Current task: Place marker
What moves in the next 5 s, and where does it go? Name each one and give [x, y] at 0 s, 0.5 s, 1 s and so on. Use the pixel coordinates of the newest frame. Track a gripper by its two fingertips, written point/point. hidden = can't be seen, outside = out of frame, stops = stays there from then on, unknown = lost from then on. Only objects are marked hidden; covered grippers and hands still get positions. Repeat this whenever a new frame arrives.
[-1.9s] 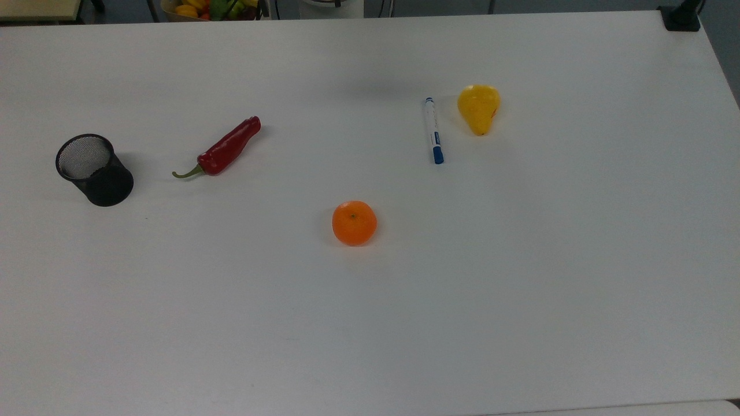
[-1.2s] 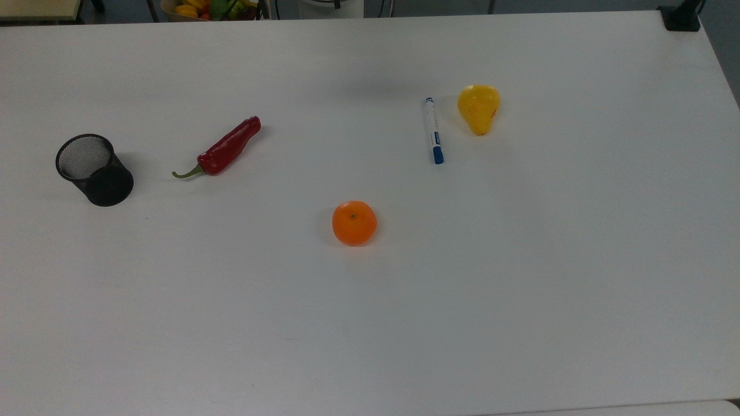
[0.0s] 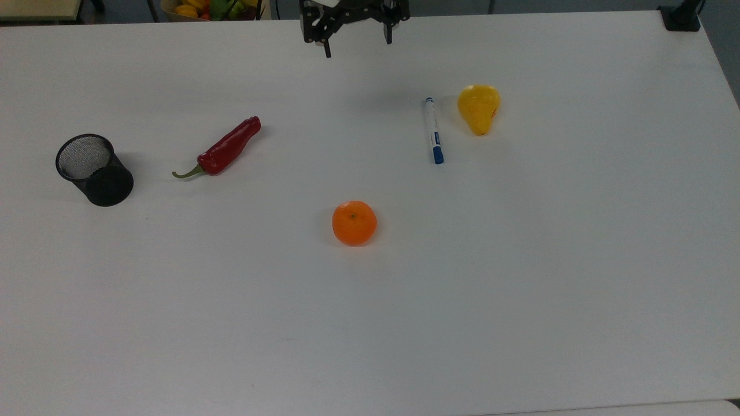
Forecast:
white marker with blue cap: [435, 131] [435, 131] [435, 131] [435, 131] [435, 131] [435, 131] [434, 131] [423, 126] [387, 90] [333, 58] [264, 47]
gripper: [328, 55]/[384, 43] [378, 91]/[429, 85] [402, 124]/[448, 121] [423, 132]/[460, 130] [423, 136]/[450, 134] [424, 138]/[446, 136] [433, 136]/[441, 136] [421, 133]/[430, 133] [381, 96]/[391, 97] [327, 62]/[338, 62] [254, 49]/[265, 49]

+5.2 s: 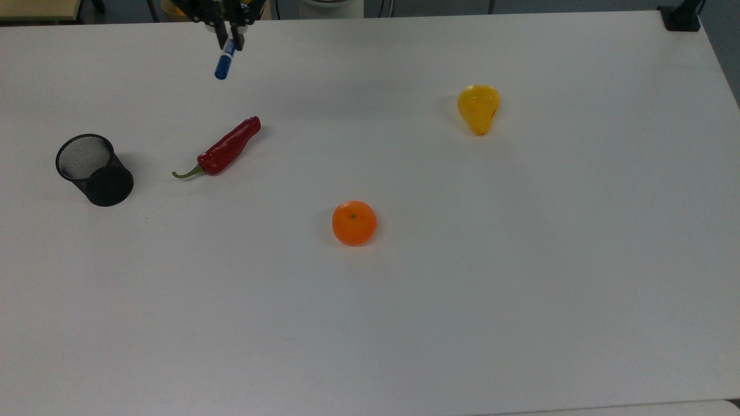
white marker with blue cap: [232, 43] [151, 62] [86, 110] [48, 128] [50, 151] [56, 158] [68, 160] [72, 161] [87, 170] stops
gripper: [224, 49]/[235, 50] [142, 69]/[154, 71] [79, 114]/[90, 118] [39, 130]/[49, 135] [45, 153]/[55, 158] [47, 160]/[57, 164] [61, 162]/[71, 166] [62, 161]/[73, 166] [51, 153]/[83, 169] [42, 139]/[93, 163] [52, 87]/[103, 107]

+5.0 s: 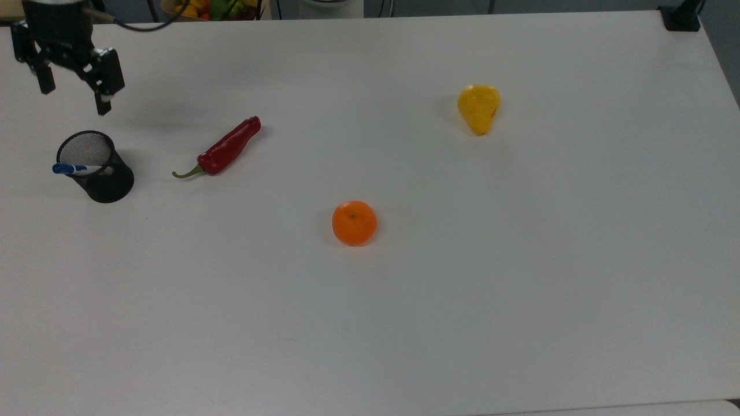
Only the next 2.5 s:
gripper: [50, 93]/[101, 113] [77, 16]/[127, 34] outside outside/[290, 3] [237, 5]/[302, 8] [233, 12]/[299, 8]

